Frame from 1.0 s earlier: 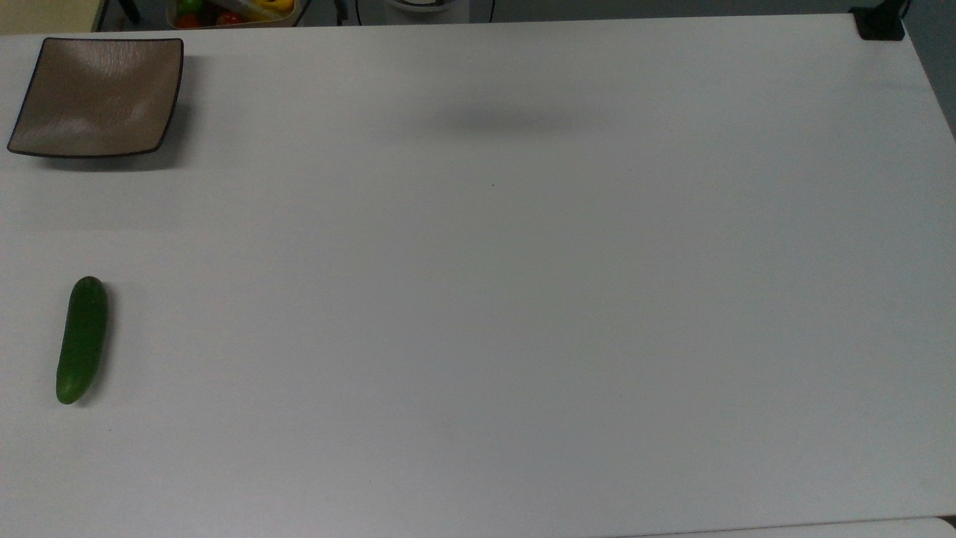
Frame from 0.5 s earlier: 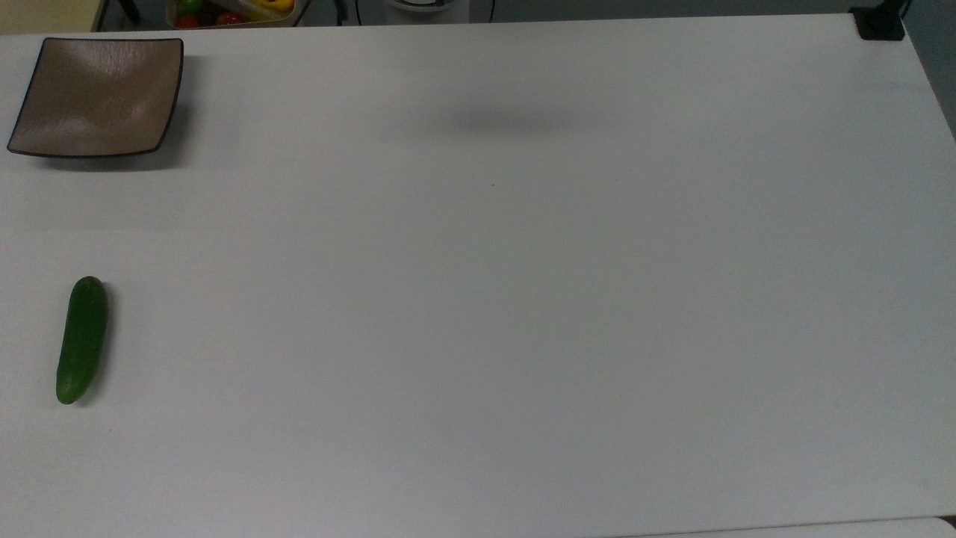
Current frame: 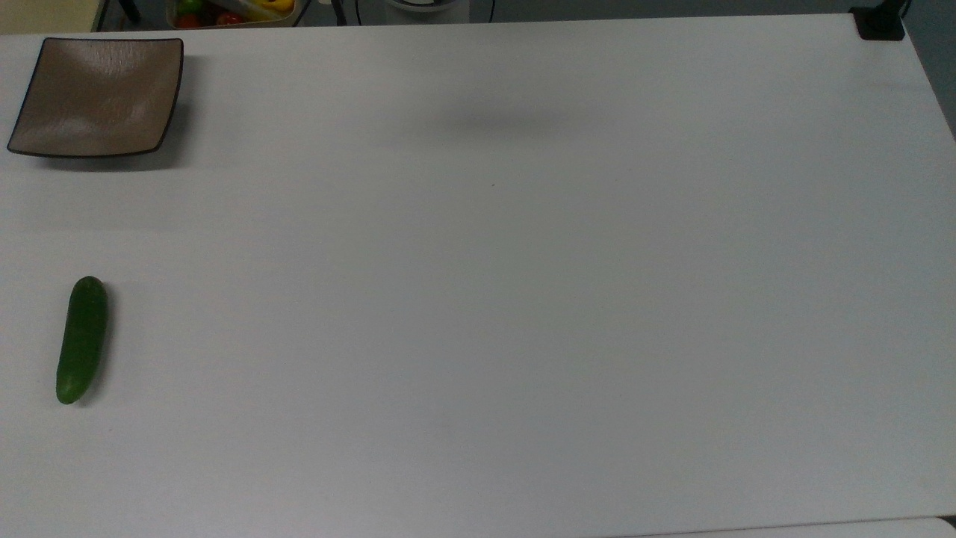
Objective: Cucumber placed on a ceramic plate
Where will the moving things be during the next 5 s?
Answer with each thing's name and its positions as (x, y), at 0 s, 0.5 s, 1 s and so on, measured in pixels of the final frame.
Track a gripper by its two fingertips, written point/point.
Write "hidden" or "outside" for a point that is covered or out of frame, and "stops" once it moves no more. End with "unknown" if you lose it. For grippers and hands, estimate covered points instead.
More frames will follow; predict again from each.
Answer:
black two-finger gripper: (342, 24)/(430, 0) (322, 28)/(413, 0) (301, 42)/(392, 16) (267, 65)/(357, 42) (188, 132)/(282, 122) (111, 208)/(205, 208) (56, 266)/(145, 276) (30, 295)/(113, 310) (39, 314)/(116, 330) (55, 323)/(116, 335) (60, 329)/(99, 336)

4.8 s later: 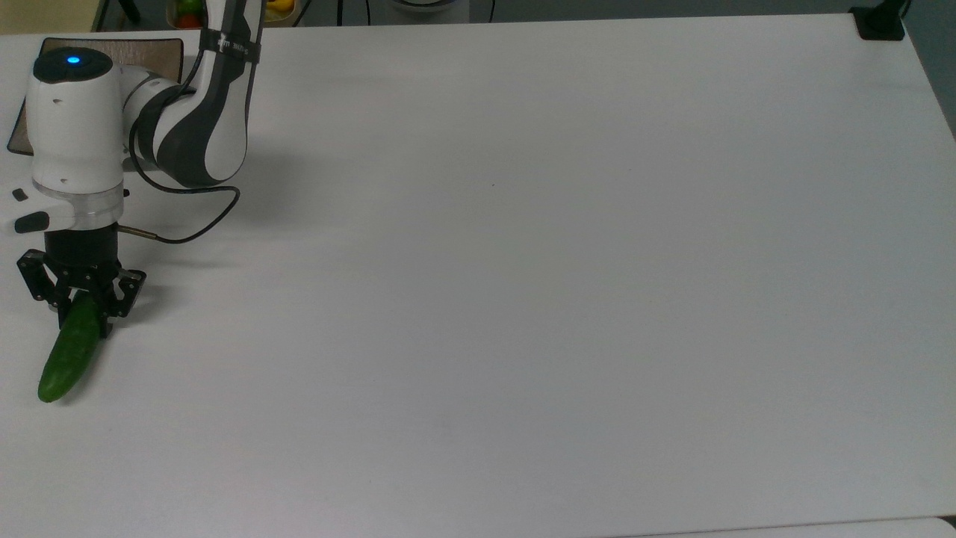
green cucumber: (73, 341) (62, 338) (30, 292) (94, 182) (132, 96) (111, 75) (103, 75) (108, 84) (112, 91) stops
black two-finger gripper: (64, 330)/(103, 338) (53, 326)/(93, 333) (21, 277)/(68, 285) (79, 163)/(125, 166) (113, 77)/(157, 77) (94, 61)/(136, 60) (87, 67)/(126, 64) (82, 71)/(130, 64) (54, 44)/(121, 31) outside outside

